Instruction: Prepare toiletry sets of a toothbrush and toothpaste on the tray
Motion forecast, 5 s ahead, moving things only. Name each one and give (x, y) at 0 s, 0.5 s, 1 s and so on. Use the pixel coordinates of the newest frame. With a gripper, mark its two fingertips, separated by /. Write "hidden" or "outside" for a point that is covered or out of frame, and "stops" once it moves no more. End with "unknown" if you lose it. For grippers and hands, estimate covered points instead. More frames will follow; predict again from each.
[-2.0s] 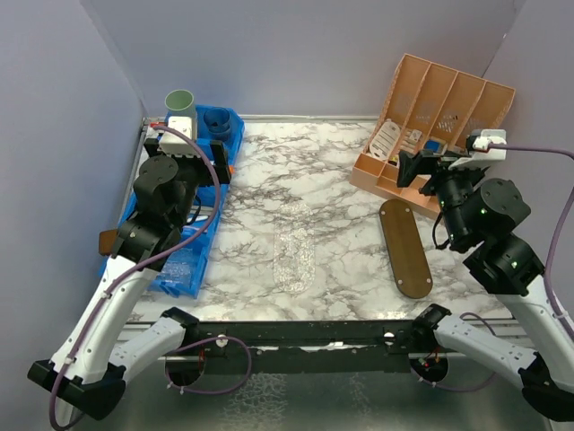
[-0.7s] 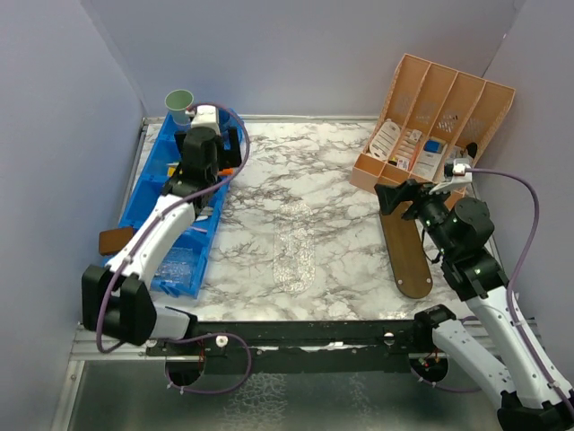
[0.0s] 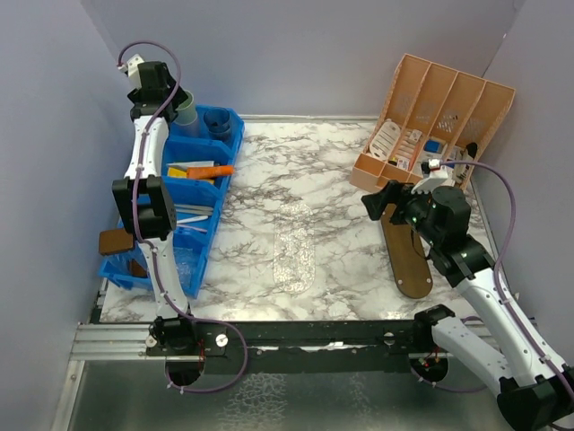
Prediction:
green cup: (183, 107) (184, 107) (185, 105) (175, 84) (224, 117) (307, 182) (327, 200) (327, 203) (328, 204) (365, 198) (396, 190)
robot's left gripper: (157, 109)/(175, 94) (163, 113)/(172, 106) (166, 108)/(167, 107) (152, 85)/(154, 84) (213, 104)/(215, 104) (303, 175)/(305, 176) (314, 188)/(316, 189) (313, 190)/(314, 192) (309, 183)/(322, 193) (290, 164)/(320, 181) (277, 157)/(310, 173)
robot's right gripper: (364, 197)/(392, 196) (369, 195)/(398, 196) (370, 194)/(400, 195) (370, 194)/(400, 196) (365, 198)/(392, 202) (350, 187)/(372, 191) (328, 200)/(344, 204) (334, 206)/(336, 206) (335, 209)/(337, 210) (377, 206)/(378, 207) (419, 196)/(420, 197)

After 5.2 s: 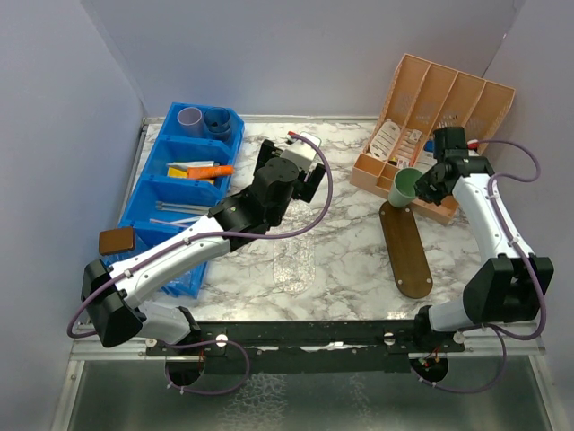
robot's left gripper: (277, 157)/(309, 172) (276, 157)/(309, 172) (277, 157)/(309, 173) (277, 157)/(309, 173) (277, 157)/(309, 173) (276, 157)/(309, 173) (272, 156)/(306, 172) (257, 161)/(291, 173) (192, 228)/(225, 216) (163, 263)/(186, 239) (156, 275)/(174, 249)
robot's right gripper: (420, 196)/(421, 197) (421, 204)/(422, 205) (420, 204)/(421, 205) (420, 204)/(422, 206) (418, 200)/(425, 208) (419, 178)/(435, 193) (362, 198)/(379, 192) (359, 210)/(383, 196) (351, 218)/(374, 202) (353, 222)/(377, 205) (353, 221)/(378, 205)

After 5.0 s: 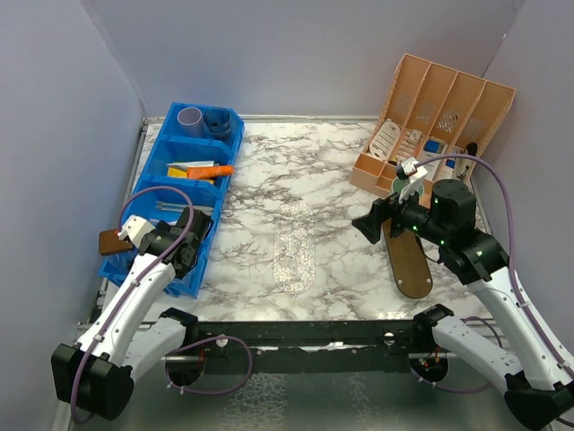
clear toothbrush holder: (177, 266) (177, 266) (177, 266) (180, 263) (186, 244) (216, 189) (277, 182) (309, 224) (319, 251) (316, 251) (314, 252)
robot's left gripper: (156, 275)/(174, 250) (160, 274)/(172, 254) (163, 270)/(169, 260) (160, 264)/(166, 253) (157, 257)/(164, 247) (190, 185)/(201, 181) (253, 160)/(262, 169) (297, 209)/(300, 221) (313, 256)/(312, 266) (315, 259)/(312, 265) (317, 264)/(314, 270)
robot's right gripper: (353, 221)/(378, 205) (353, 220)/(378, 204) (353, 219)/(378, 203) (354, 219)/(379, 203) (351, 220)/(376, 204) (340, 216)/(363, 205) (339, 212)/(362, 205) (344, 196)/(365, 184) (335, 224)/(346, 213) (328, 245)/(337, 231) (326, 248)/(330, 235)

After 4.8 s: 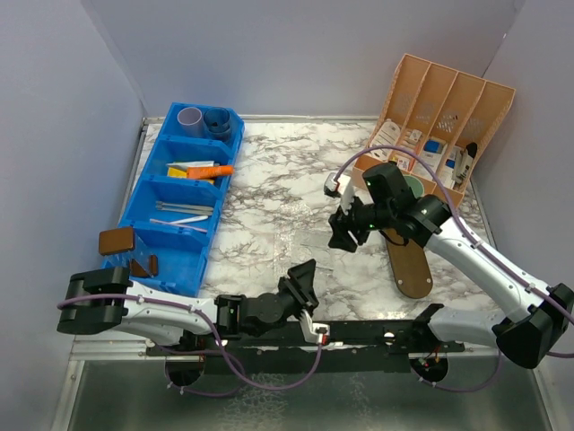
clear toothbrush holder: (314, 251) (314, 254) (315, 257) (318, 252) (331, 228) (368, 232) (394, 238) (399, 236) stops
robot's left gripper: (315, 262)/(313, 268) (319, 268)/(316, 274) (320, 272)/(316, 277) (318, 261)/(315, 279) (269, 204)/(294, 233) (253, 195)/(284, 221) (248, 194)/(280, 219) (248, 194)/(281, 220) (249, 195)/(282, 221) (288, 195)/(317, 223) (340, 199)/(366, 215)
robot's right gripper: (329, 245)/(335, 231) (323, 264)/(324, 252) (324, 261)/(324, 255) (327, 255)/(327, 254) (338, 224)/(339, 223) (374, 232)/(375, 232) (399, 235)/(400, 235) (400, 233)/(402, 233) (397, 230)/(409, 233) (412, 191)/(437, 195) (428, 187)/(460, 187)

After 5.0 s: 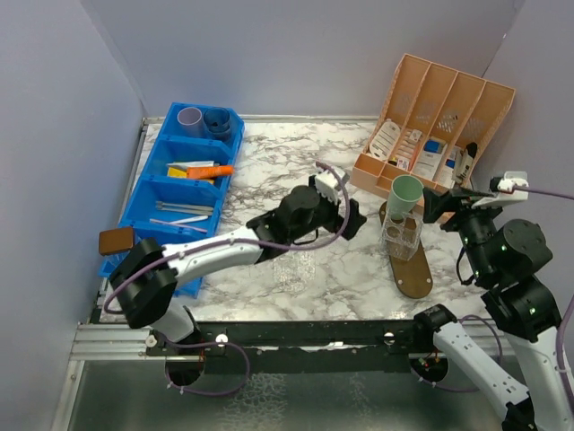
clear toothbrush holder: (401, 236) (401, 236) (401, 236) (403, 237) (406, 239) (408, 241) stops
robot's left gripper: (339, 200)/(365, 217) (362, 223)/(383, 223) (374, 229)/(389, 226) (385, 230)/(393, 227) (385, 235)/(391, 232) (386, 244)/(396, 238) (392, 239)/(397, 236) (391, 242)/(395, 239) (388, 244)/(398, 237) (396, 244)/(402, 239) (395, 241)/(400, 237)
robot's right gripper: (427, 185)/(459, 186) (438, 196)/(474, 196) (437, 198)/(473, 198) (437, 199)/(473, 199) stops

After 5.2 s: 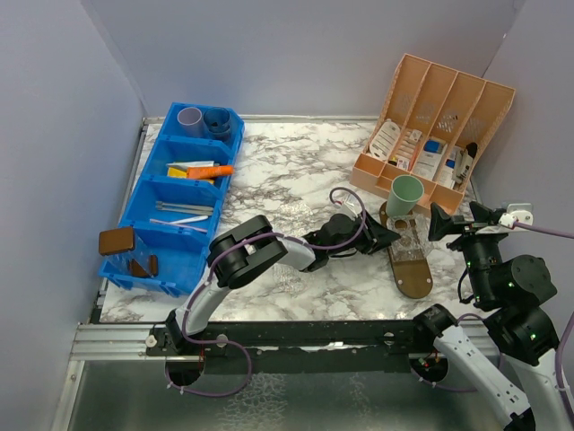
dark translucent cup: (217, 123) (217, 123) (217, 123) (217, 123) (217, 123) (218, 123) (221, 124) (221, 121) (212, 112) (228, 139) (296, 231)
robot's left gripper: (394, 239)/(398, 235) (393, 239)/(398, 234) (365, 248)/(378, 240) (264, 196)/(292, 191) (184, 135)/(209, 124) (194, 120)/(212, 114) (202, 124)/(211, 121) (207, 120)/(208, 120) (191, 96)/(193, 96) (202, 126)/(204, 126) (301, 237)/(303, 238)
robot's right gripper: (433, 201)/(470, 199) (433, 201)/(469, 199) (433, 201)/(469, 199) (424, 206)/(460, 202) (421, 204)/(457, 201) (418, 203)/(453, 199) (417, 202)/(452, 198) (419, 200)/(455, 197) (422, 199)/(458, 197) (422, 199)/(460, 196) (434, 196)/(476, 192)

